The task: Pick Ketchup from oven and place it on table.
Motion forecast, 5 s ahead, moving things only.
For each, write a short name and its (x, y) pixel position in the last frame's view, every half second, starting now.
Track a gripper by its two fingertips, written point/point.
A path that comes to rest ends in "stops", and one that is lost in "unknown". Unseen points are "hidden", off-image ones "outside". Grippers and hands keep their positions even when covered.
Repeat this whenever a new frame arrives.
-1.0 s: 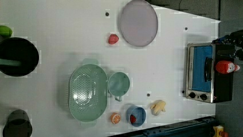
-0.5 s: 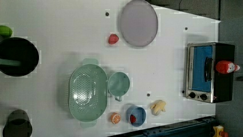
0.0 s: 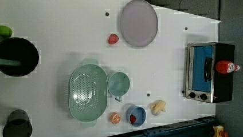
red ketchup bottle: (227, 67) (227, 67) (228, 68) (229, 68) (231, 69) (234, 68) (237, 67) hidden (231, 46) (197, 59) (171, 66)
black robot gripper: outside outside outside outside (232, 62)/(232, 77) (235, 61)/(235, 76) (238, 60)/(238, 75) outside (222, 47)/(235, 59) (189, 61)/(202, 69) (164, 68)/(175, 75)

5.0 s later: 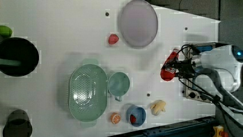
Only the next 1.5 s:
red ketchup bottle: (170, 66) (161, 66) (159, 69) (159, 69)
black robot gripper: (162, 68)/(173, 75) (156, 67)/(165, 76) (166, 65)/(175, 77) (200, 47)/(209, 63)

